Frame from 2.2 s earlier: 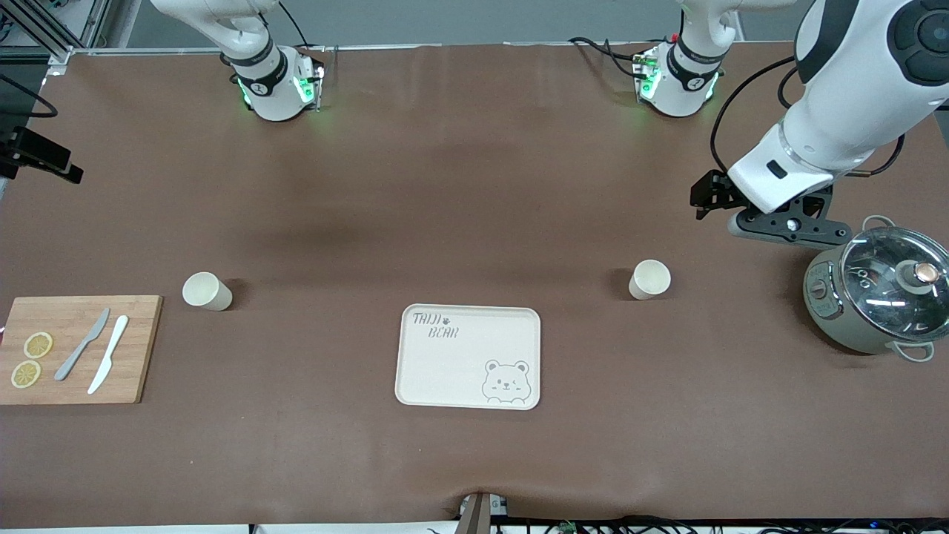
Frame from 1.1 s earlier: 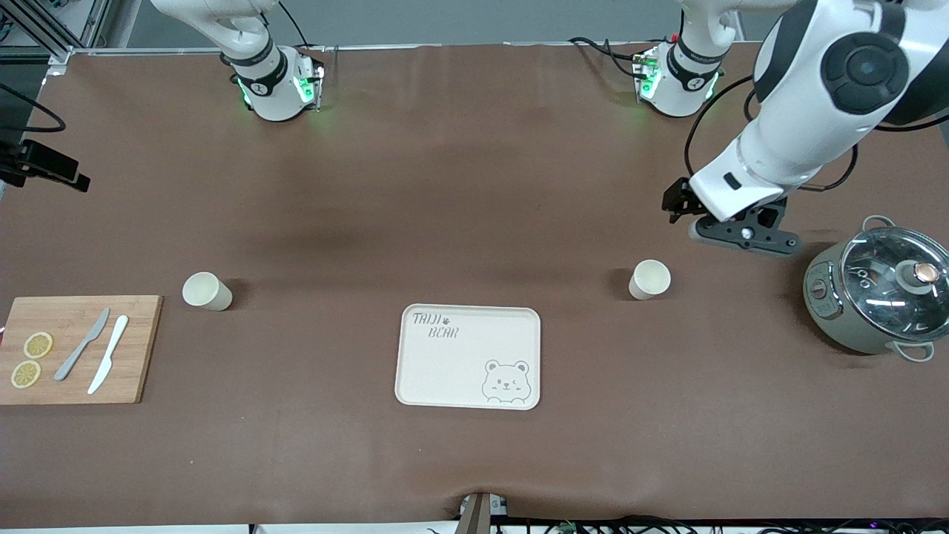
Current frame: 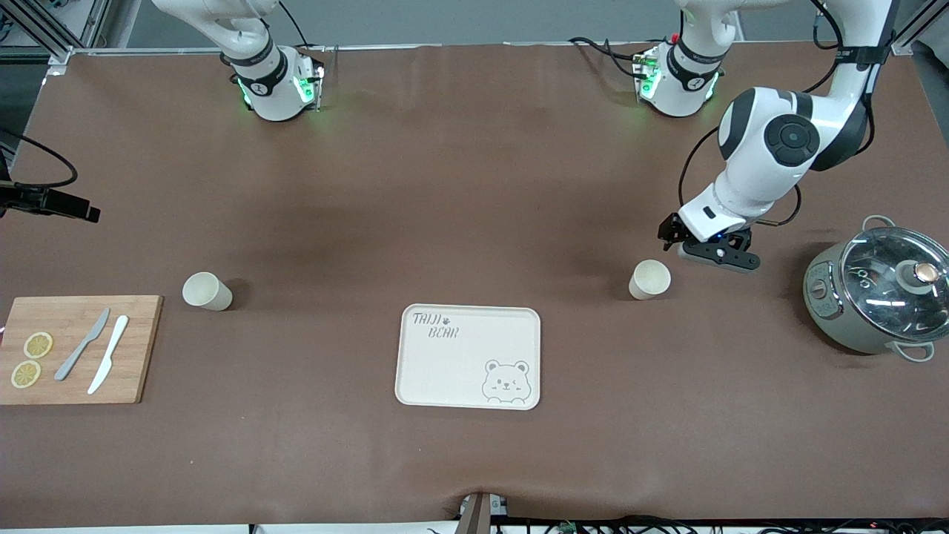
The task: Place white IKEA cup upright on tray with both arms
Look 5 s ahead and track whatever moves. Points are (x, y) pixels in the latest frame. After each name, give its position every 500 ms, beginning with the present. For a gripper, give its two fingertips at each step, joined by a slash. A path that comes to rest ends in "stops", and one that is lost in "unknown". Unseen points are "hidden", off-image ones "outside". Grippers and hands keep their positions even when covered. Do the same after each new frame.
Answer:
white cup: (649, 279) (649, 279) (649, 279) (649, 279) (649, 279) (649, 281) (649, 285) (637, 293) (617, 303) (577, 315) (543, 322)
robot's left gripper: (667, 248)/(711, 259) (653, 262)/(694, 273) (647, 275)/(687, 287) (654, 281)/(693, 293) (650, 284)/(689, 295) (646, 286)/(681, 297) (659, 293)/(665, 295) (659, 305)/(661, 305) (629, 312)/(631, 312) (592, 320)/(594, 321) (558, 330)/(560, 331)
robot's right gripper: (43, 209)/(97, 216) (50, 228)/(104, 236) (78, 254)/(128, 262) (99, 266)/(146, 274) (119, 270)/(163, 277) (130, 272)/(172, 279) (140, 273)/(181, 279) (151, 278)/(191, 284) (163, 281)/(199, 287) (178, 285)/(201, 288) (190, 288)/(192, 288)

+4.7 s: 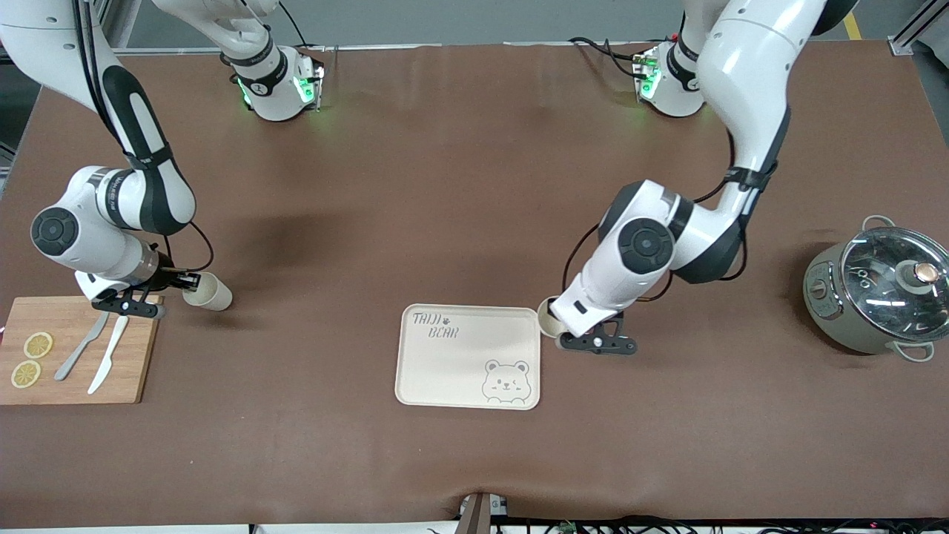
white cup: (556, 317) (531, 326) (515, 337) (510, 343) (506, 348) (503, 348) stops
white cup: (208, 291) (209, 289) (208, 289) (206, 291) (203, 292) (209, 294) (219, 301) (248, 307) (274, 312) (304, 322) (341, 333)
robot's left gripper: (569, 323)/(571, 323) (546, 333)/(547, 333) (531, 342)/(532, 342) (524, 349)/(525, 349) (518, 355)/(520, 355) (516, 354)/(517, 354) (505, 350)/(512, 350) (492, 349)/(526, 352) (496, 348)/(534, 351) (506, 338)/(548, 341) (545, 338)/(591, 343)
robot's right gripper: (186, 286)/(195, 287) (190, 288)/(192, 288) (190, 288)/(191, 288) (188, 288)/(190, 288) (185, 289)/(187, 289) (188, 292)/(190, 292) (201, 298)/(202, 298) (231, 302)/(232, 302) (258, 305)/(259, 305) (291, 312)/(292, 313) (328, 321)/(329, 322)

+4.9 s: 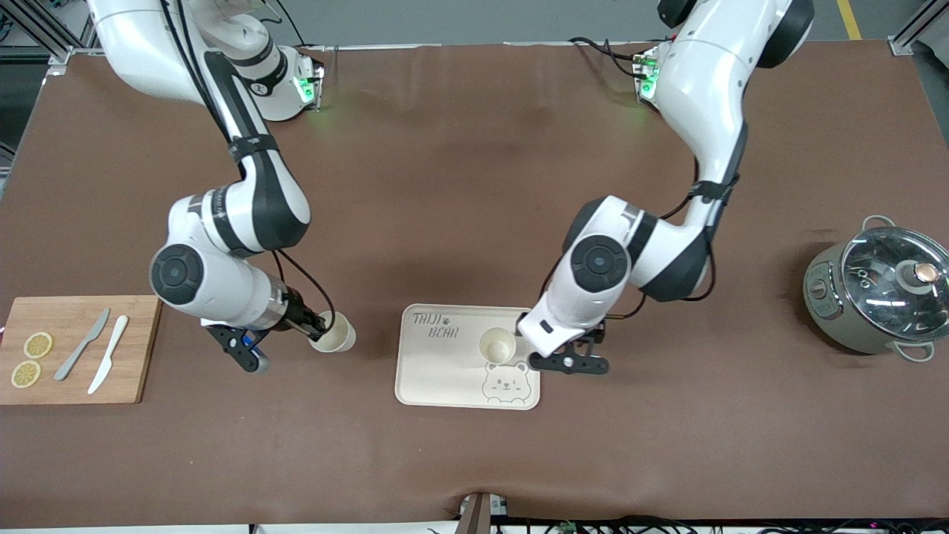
white cup: (332, 332) (367, 334) (392, 336) (410, 335) (421, 332) stops
robot's left gripper: (530, 337)/(576, 341) (616, 337)/(669, 346) (706, 326)/(763, 336) (734, 289)/(795, 296) (761, 257)/(821, 261) (762, 236)/(822, 241) (735, 228)/(789, 234) (725, 226)/(779, 234) (732, 231)/(787, 239) (740, 234)/(797, 241) (739, 233)/(796, 241)
robot's right gripper: (319, 321)/(320, 322) (354, 321)/(355, 322) (390, 326)/(391, 327) (401, 324)/(402, 325) (412, 322)/(413, 323) (409, 318)/(418, 328) (396, 303)/(422, 335) (375, 299)/(401, 333) (327, 295)/(356, 330) (275, 285)/(308, 316) (220, 269)/(261, 293)

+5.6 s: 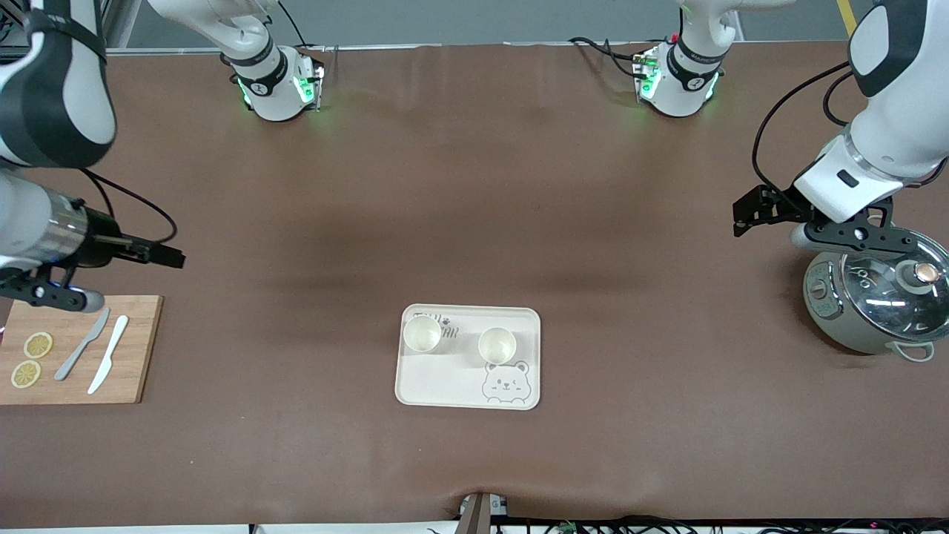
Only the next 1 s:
robot's right gripper: (130, 251)/(181, 261) (71, 224)/(128, 225) (36, 184)/(99, 184)

